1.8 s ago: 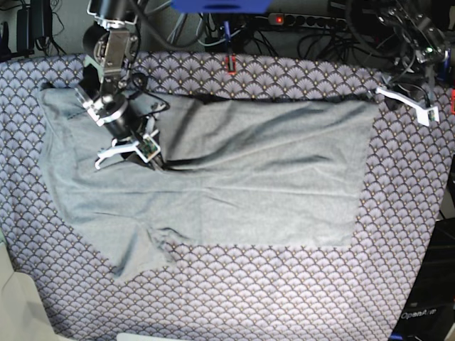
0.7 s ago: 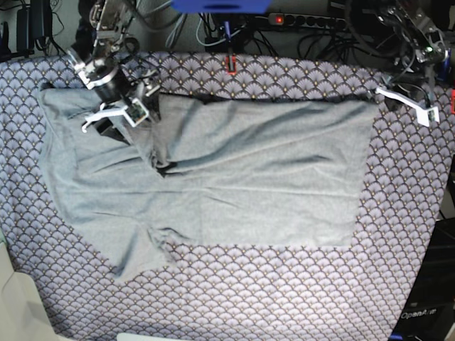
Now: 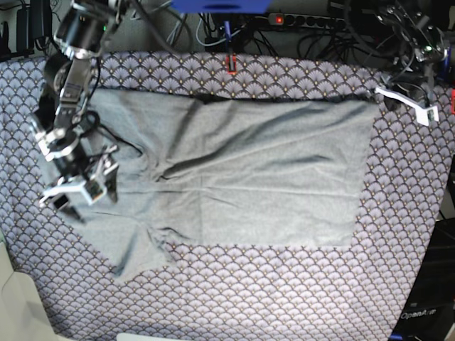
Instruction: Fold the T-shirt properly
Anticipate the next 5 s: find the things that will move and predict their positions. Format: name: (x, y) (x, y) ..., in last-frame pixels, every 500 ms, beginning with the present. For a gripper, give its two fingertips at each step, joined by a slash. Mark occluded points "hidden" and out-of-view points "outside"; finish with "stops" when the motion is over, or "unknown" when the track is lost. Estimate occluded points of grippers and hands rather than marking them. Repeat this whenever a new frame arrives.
robot's left gripper: (388, 109)/(388, 109) (399, 133)/(398, 133) (396, 221)/(392, 222) (368, 231)/(344, 235) (369, 228)/(345, 233) (377, 220)/(353, 223) (389, 216)/(363, 219) (383, 226)/(358, 230) (358, 238)/(335, 244) (364, 230)/(342, 239) (356, 232)/(334, 241)
robot's right gripper: (112, 204)/(85, 223) (105, 178)/(76, 192) (84, 224)/(56, 232) (85, 232)/(61, 237) (86, 215)/(64, 217) (86, 216)/(64, 218) (88, 216)/(71, 216) (81, 219)/(80, 219) (87, 216)/(85, 216) stops

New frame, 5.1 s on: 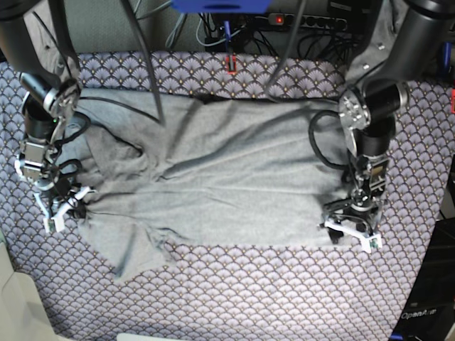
grey T-shirt: (199, 173) (199, 172) (200, 169) (201, 164) (201, 153) (202, 142) (203, 136) (202, 134) (199, 132) stops
robot's left gripper: (354, 233)/(332, 241) (336, 236)/(335, 236) (347, 230)/(346, 230) (362, 217)/(360, 217) (369, 189)/(367, 190) (365, 162)/(363, 162) (378, 185)/(377, 185) (371, 169)/(370, 169) (367, 145)/(366, 145) (351, 136)/(331, 130) (381, 135)/(350, 128)
robot's right gripper: (86, 214)/(84, 214) (86, 214)/(84, 214) (72, 213)/(71, 213) (62, 198)/(61, 198) (56, 164)/(54, 165) (52, 121)/(50, 122) (60, 115)/(59, 115) (64, 104)/(62, 105) (65, 102)/(63, 103) (65, 106)/(63, 107) (66, 106)/(64, 107)

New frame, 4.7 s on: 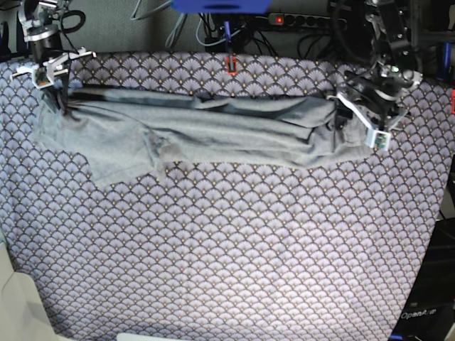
robot's left gripper: (366, 134)/(339, 127) (386, 138)/(354, 131) (388, 142)/(357, 134) (392, 140)/(361, 131) (397, 136)/(367, 125) (408, 127)/(378, 118) (384, 132)/(353, 126) (366, 124)/(336, 121) (355, 131)/(353, 131) (370, 150)/(368, 150) (363, 163)/(361, 163)
robot's right gripper: (65, 107)/(63, 107) (65, 107)/(64, 107) (65, 104)/(63, 104) (64, 99)/(60, 99) (67, 94)/(63, 95) (52, 96)/(48, 97) (53, 97)/(49, 97) (54, 96)/(49, 97) (53, 101)/(49, 102) (52, 100)/(48, 101) (50, 99)/(46, 99)

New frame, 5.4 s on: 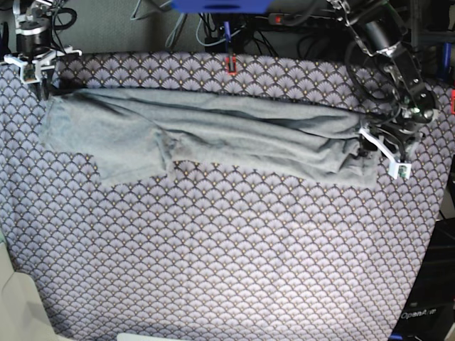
robot's left gripper: (379, 155)/(359, 153) (397, 154)/(360, 148) (419, 140)/(383, 140) (423, 131)/(387, 132) stops
robot's right gripper: (47, 97)/(43, 98) (31, 104)/(27, 104) (16, 186)/(7, 185) (91, 171)/(72, 176) (106, 165)/(89, 171) (112, 177)/(94, 184) (126, 181)/(108, 187) (119, 182)/(101, 187) (118, 181)/(117, 181) (102, 197)/(101, 197) (95, 192)/(94, 193)

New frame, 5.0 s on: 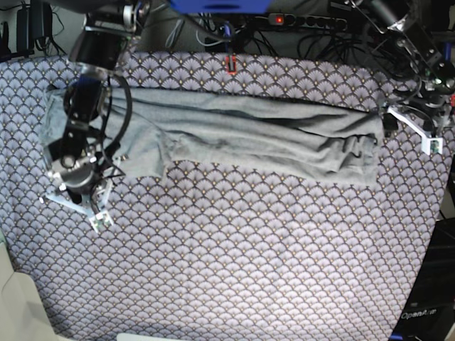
robot's right gripper: (95, 192)/(94, 193) (96, 176)/(95, 176) (88, 182)/(87, 183) (90, 181)/(88, 182) (93, 175)/(76, 181) (97, 178)/(80, 180) (114, 175)/(100, 175) (114, 174)/(113, 174) (87, 181)/(86, 181) (74, 147)/(73, 147) (59, 127)/(58, 127)

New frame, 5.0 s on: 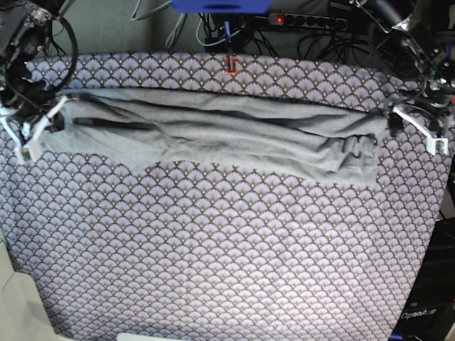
robot's left gripper: (429, 134)/(394, 134) (434, 132)/(399, 133) (438, 135)/(402, 137) (438, 150)/(402, 153) (432, 149)/(397, 153) (403, 163)/(367, 164) (394, 156)/(360, 158) (376, 156)/(342, 156) (376, 154)/(342, 154) (366, 153)/(352, 154) (358, 156)/(355, 156)
robot's right gripper: (59, 127)/(58, 127) (60, 120)/(59, 121) (46, 114)/(34, 117) (59, 125)/(41, 128) (74, 127)/(57, 130) (83, 126)/(66, 130) stops

